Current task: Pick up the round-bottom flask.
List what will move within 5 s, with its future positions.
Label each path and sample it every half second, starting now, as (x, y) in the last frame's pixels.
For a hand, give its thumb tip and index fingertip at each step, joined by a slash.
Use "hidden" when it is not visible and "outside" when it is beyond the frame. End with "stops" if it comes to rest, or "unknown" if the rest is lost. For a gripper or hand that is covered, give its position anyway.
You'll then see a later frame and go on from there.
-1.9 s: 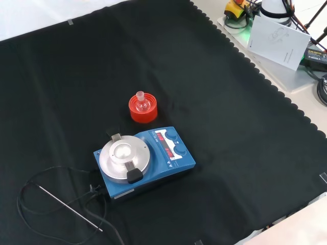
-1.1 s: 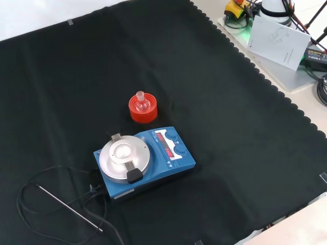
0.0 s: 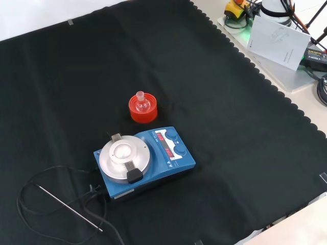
white and black robot hand: outside outside outside outside outside outside outside (157, 5)/(118, 0) (156, 8)/(117, 0) (153, 20)/(114, 11) (154, 30)/(115, 21)

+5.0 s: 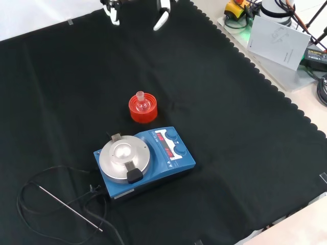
white and black robot hand: (154, 30)/(115, 21) (160, 39)/(119, 32) (160, 45)/(117, 39) (161, 51)/(118, 45) (160, 55)/(118, 51) (159, 62)/(118, 62) (160, 67)/(121, 72) (158, 65)/(120, 72) (157, 66)/(119, 74) (154, 65)/(116, 74) (153, 66)/(116, 77)

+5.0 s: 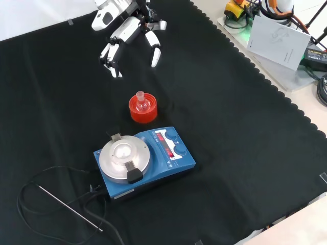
white and black robot hand: (153, 66)/(116, 77) (154, 67)/(118, 77) (157, 70)/(122, 77) (162, 75)/(127, 80) (166, 81)/(132, 87) (164, 83)/(131, 89) (159, 81)/(127, 87) (152, 80)/(119, 84) (150, 86)/(117, 91) (151, 92)/(119, 98) (153, 93)/(121, 99)

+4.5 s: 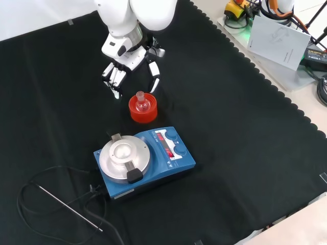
white and black robot hand: (151, 92)/(119, 98) (153, 93)/(121, 99) (155, 94)/(124, 100) (156, 95)/(128, 101) (156, 97)/(132, 102) (156, 99)/(137, 102) (154, 100)/(139, 103) (150, 99)/(136, 102) (146, 100)/(135, 102) (147, 98)/(136, 99) (148, 97)/(137, 99)

